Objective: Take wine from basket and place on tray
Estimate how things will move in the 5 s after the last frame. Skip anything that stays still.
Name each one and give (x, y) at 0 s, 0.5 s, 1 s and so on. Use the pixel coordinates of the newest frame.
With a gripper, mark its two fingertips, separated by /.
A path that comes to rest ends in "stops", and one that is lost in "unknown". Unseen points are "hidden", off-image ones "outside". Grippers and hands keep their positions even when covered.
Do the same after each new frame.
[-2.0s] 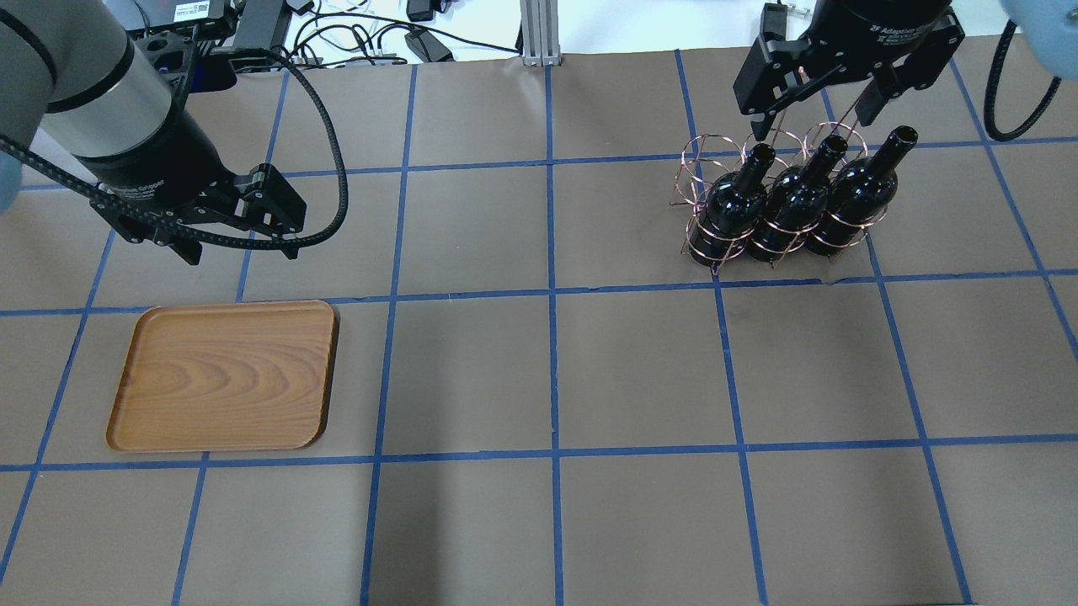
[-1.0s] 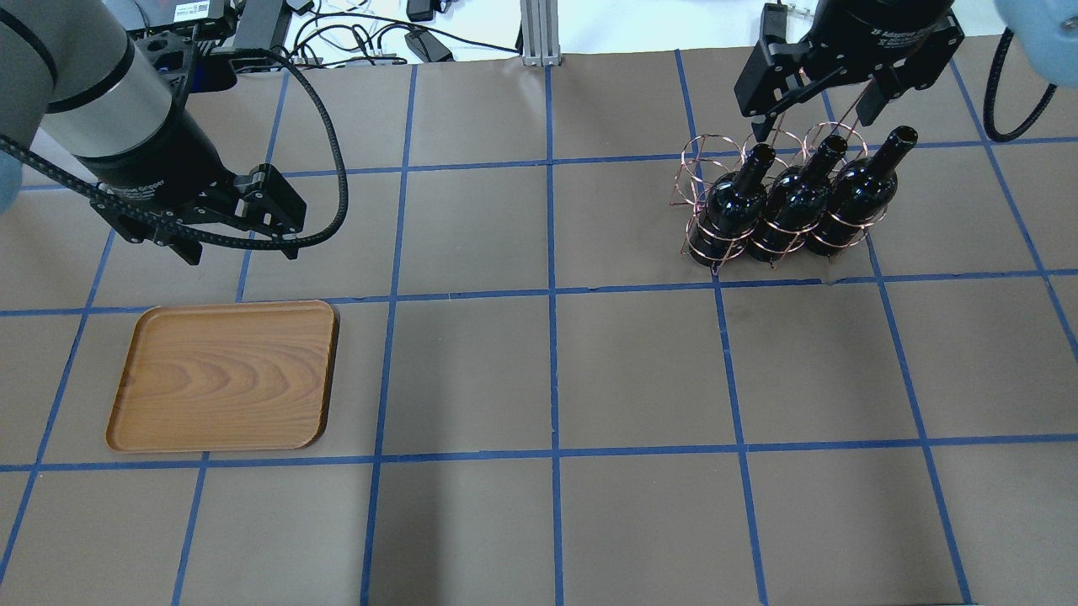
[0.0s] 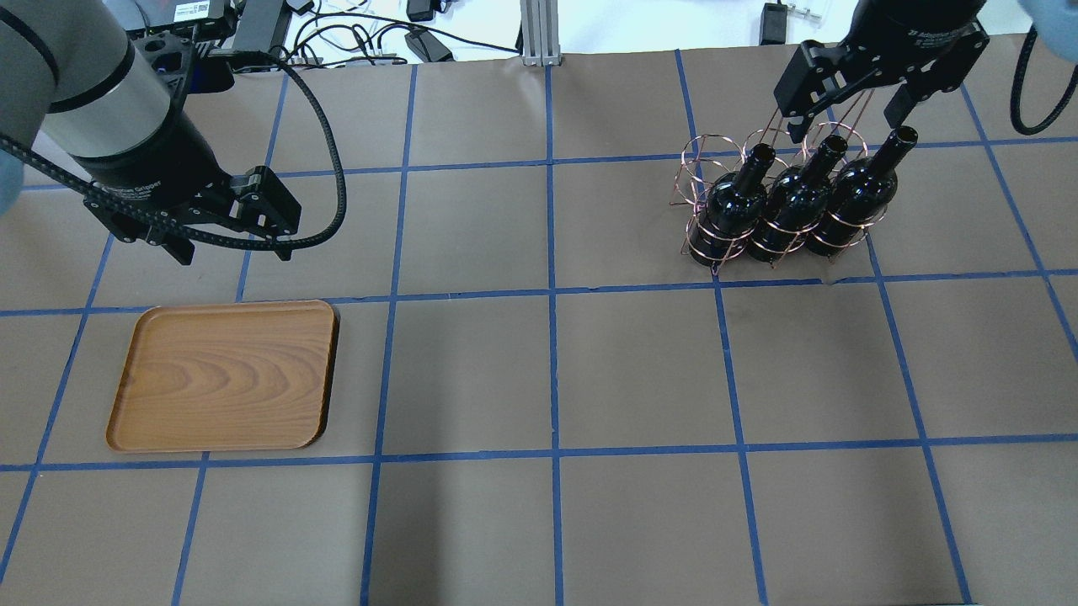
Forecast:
dark wine bottle: (795, 202) (795, 202) (795, 202) (795, 202) (795, 202) (795, 202) (807, 177) (839, 149) (807, 218) (693, 291) (603, 302)
robot's left gripper: (193, 257)/(284, 252) (192, 257)/(283, 253) (183, 256)/(276, 254) (182, 256)/(274, 253) (180, 254)/(273, 251) (179, 252)/(272, 250) (179, 253)/(271, 250) (178, 253)/(271, 250) (177, 254)/(270, 250) (176, 251)/(269, 247) (140, 237)/(234, 228)
robot's right gripper: (800, 135)/(891, 120) (811, 170)/(888, 161) (803, 179)/(867, 174) (806, 173)/(848, 169) (804, 164)/(841, 160) (808, 163)/(833, 161) (824, 121)/(850, 118) (873, 66)/(905, 63) (834, 149)/(868, 147) (685, 226)/(719, 227) (531, 252)/(561, 255)

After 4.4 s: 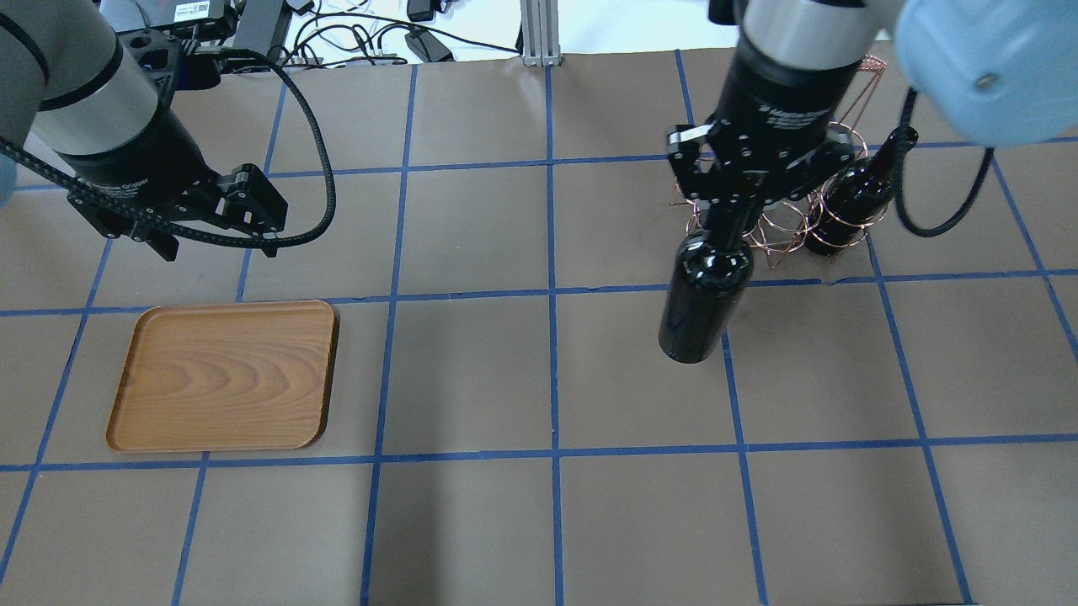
dark wine bottle: (706, 290) (616, 301) (525, 312) (446, 325) (441, 338) stops
robot's left gripper: (177, 252)/(270, 249) (149, 238)/(243, 230) (74, 235)/(168, 227) (30, 244)/(126, 243) (33, 245)/(129, 245) (38, 244)/(134, 243) (103, 237)/(191, 233) (257, 242)/(345, 240) (348, 280)/(431, 282) (382, 298)/(456, 301) (395, 305)/(458, 309)
robot's right gripper: (712, 220)/(746, 221) (548, 249)/(578, 252) (458, 269)/(486, 274) (433, 284)/(459, 288) (411, 294)/(460, 301) (425, 232)/(509, 249) (611, 179)/(705, 188) (709, 146)/(810, 148) (728, 116)/(829, 115) (730, 119)/(831, 117) (745, 122)/(846, 113)

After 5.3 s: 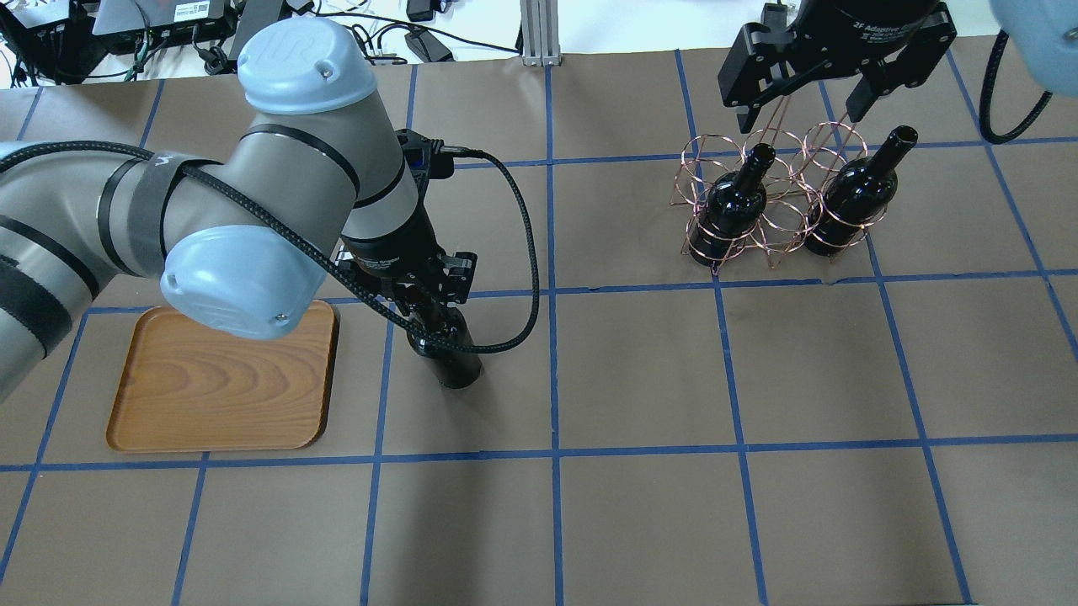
dark wine bottle: (441, 338) (443, 330) (341, 307) (221, 281) (179, 316) (174, 331) (181, 339) stops
robot's left gripper: (403, 308)/(451, 311) (412, 304)/(439, 306) (327, 243)/(355, 246) (159, 228)/(187, 232) (107, 276)/(134, 279) (95, 297)/(120, 298) (104, 306)/(128, 308) (90, 307)/(138, 308) (46, 294)/(123, 289) (108, 255)/(197, 244) (218, 232)/(311, 228)

